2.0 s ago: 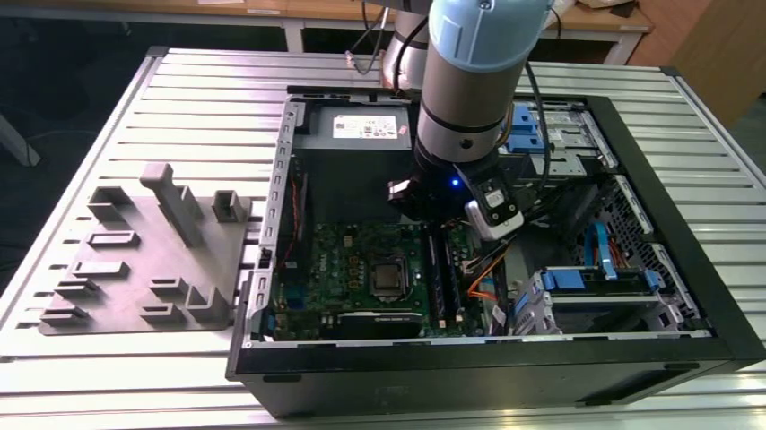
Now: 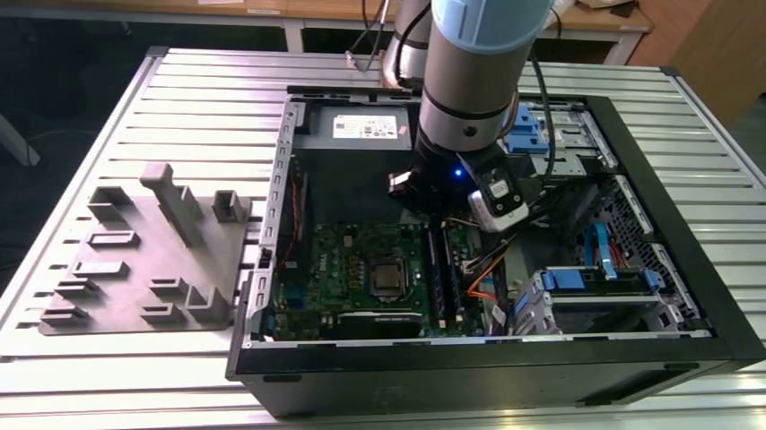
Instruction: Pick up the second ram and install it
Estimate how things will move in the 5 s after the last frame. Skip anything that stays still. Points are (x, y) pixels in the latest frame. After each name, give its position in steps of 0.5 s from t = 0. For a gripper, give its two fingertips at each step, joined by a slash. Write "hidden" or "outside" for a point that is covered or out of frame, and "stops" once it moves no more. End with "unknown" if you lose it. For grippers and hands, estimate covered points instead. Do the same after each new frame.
gripper: (435, 230)/(435, 230) (436, 232)/(436, 232) (437, 239)/(437, 239) (438, 246)/(438, 246) (439, 252)/(439, 252) (440, 258)/(440, 258) (441, 264)/(441, 264) (442, 271)/(442, 271) (442, 279)/(442, 279) (443, 285)/(443, 285) (444, 288)/(444, 288)

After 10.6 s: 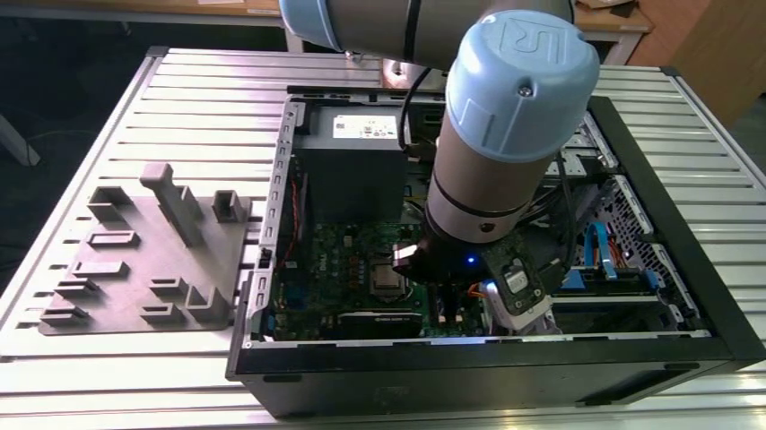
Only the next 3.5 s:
gripper: (443, 295)/(443, 295) (444, 293)/(444, 293) (445, 288)/(445, 288) (447, 284)/(447, 284) (446, 284)/(446, 284) (445, 277)/(445, 277) (443, 267)/(443, 267) (441, 260)/(441, 260)

